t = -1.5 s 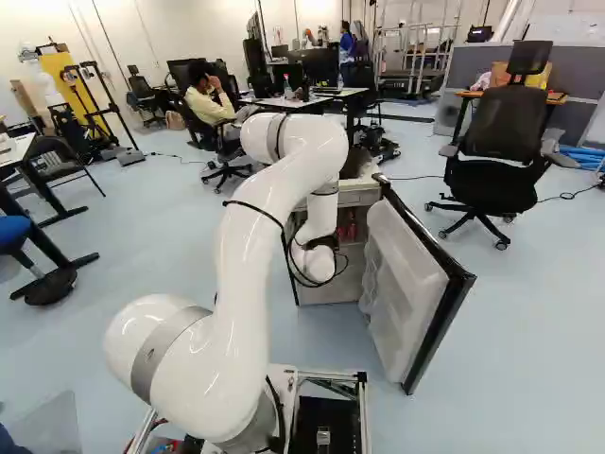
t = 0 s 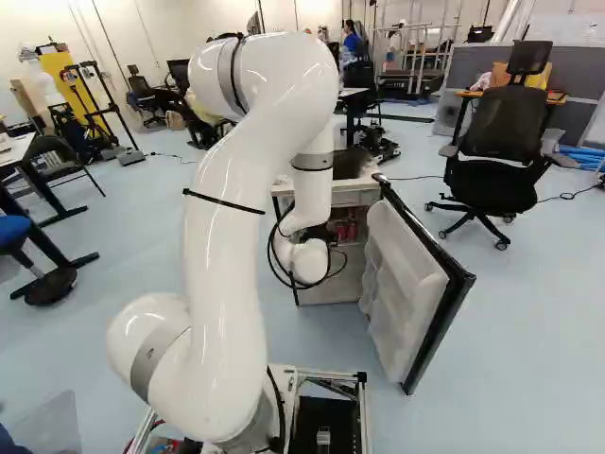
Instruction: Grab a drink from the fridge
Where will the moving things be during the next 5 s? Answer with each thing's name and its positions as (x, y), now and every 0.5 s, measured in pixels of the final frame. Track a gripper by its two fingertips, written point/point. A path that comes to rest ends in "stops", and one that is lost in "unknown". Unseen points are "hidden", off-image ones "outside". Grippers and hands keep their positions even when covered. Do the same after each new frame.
red soda can: hidden hidden (320, 224) (319, 222) (318, 218) (317, 213) (317, 206) (317, 197) (317, 187) (318, 178) (319, 172)
black gripper with orange tips: (315, 227)/(330, 227) (314, 225)/(329, 225) (313, 224)/(328, 224) (312, 222)/(327, 222) (311, 217)/(327, 217) (310, 211)/(326, 211) (309, 204)/(325, 203) (309, 195)/(325, 194) (309, 185)/(326, 184) (310, 175)/(327, 174) (311, 169)/(327, 168)

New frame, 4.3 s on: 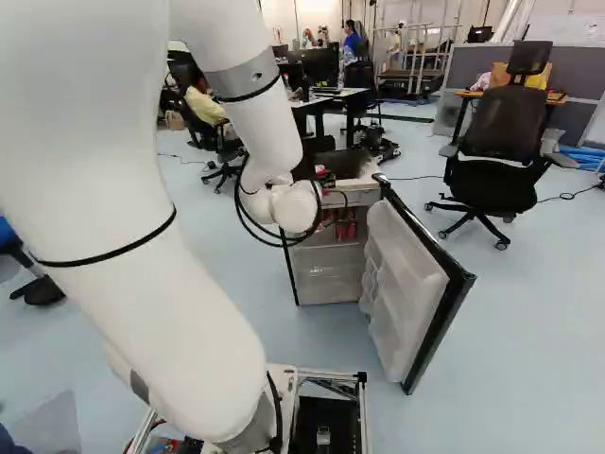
red soda can: (318, 181) (319, 173) (319, 170) (320, 169) (320, 168) (320, 168) (320, 168) (320, 168) (320, 168) hidden hidden
black gripper with orange tips: (310, 178)/(326, 177) (311, 170)/(327, 169) (312, 167)/(328, 166) (312, 165)/(328, 164) (312, 164)/(329, 163) (307, 163)/(335, 162) (299, 163)/(343, 160) (297, 165)/(342, 163) (293, 169)/(343, 167) (299, 167)/(352, 165) (310, 163)/(365, 161)

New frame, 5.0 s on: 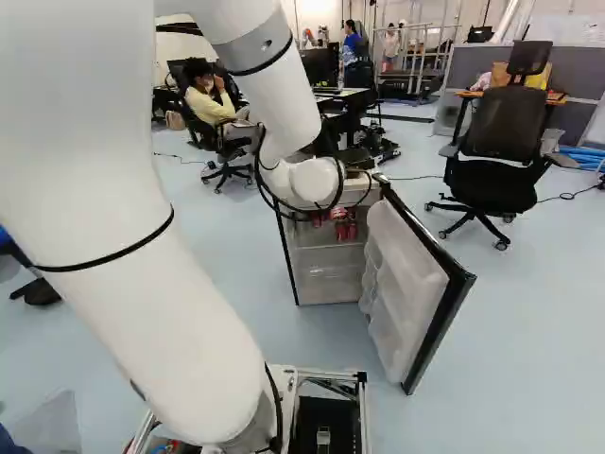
black gripper with orange tips: (311, 163)/(366, 161) (326, 155)/(381, 157) (342, 146)/(397, 154) (358, 139)/(413, 151) (379, 144)/(433, 154) (399, 155)/(452, 162) (412, 167)/(465, 174) (419, 175)/(468, 190) (427, 180)/(474, 199) (439, 184)/(486, 206) (444, 190)/(491, 213)

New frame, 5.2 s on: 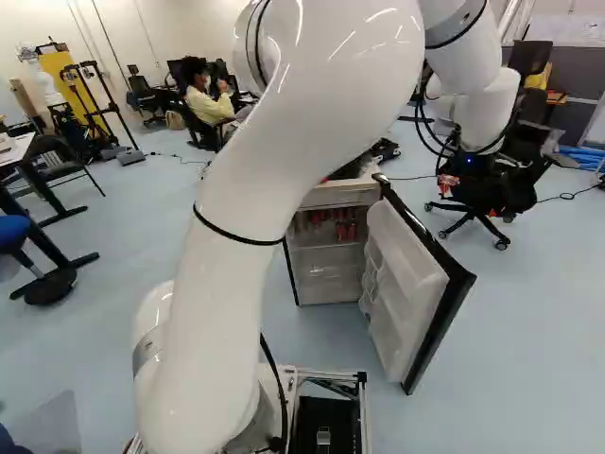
black mini fridge door with white lining: (412, 286) (412, 286) (412, 286) (412, 286) (412, 286) (412, 286) (410, 286) (395, 287) (376, 285) (356, 284) (348, 279)
black gripper with orange tips: (444, 193)/(491, 216) (441, 202)/(486, 226) (438, 211)/(482, 235) (438, 214)/(480, 239) (437, 218)/(480, 243) (433, 222)/(476, 250) (425, 227)/(467, 256) (412, 231)/(454, 261) (397, 234)/(438, 264) (383, 237)/(423, 267) (366, 241)/(405, 270)

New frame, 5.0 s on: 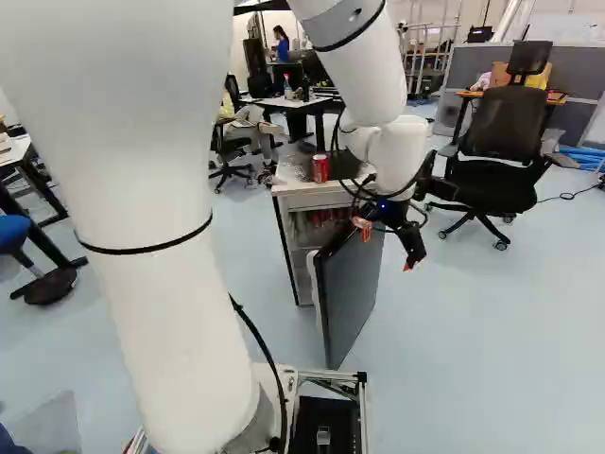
black mini fridge door with white lining: (348, 279) (343, 274) (340, 271) (337, 268) (334, 263) (333, 262) (333, 260) (333, 259) (331, 253) (331, 250) (332, 248)
black gripper with orange tips: (366, 241)/(405, 270) (348, 244)/(387, 271) (330, 247)/(369, 271) (311, 249)/(351, 270) (295, 247)/(337, 264) (295, 246)/(336, 263) (295, 246)/(336, 262) (303, 246)/(342, 259) (310, 236)/(349, 246) (311, 227)/(350, 237) (307, 225)/(347, 236)

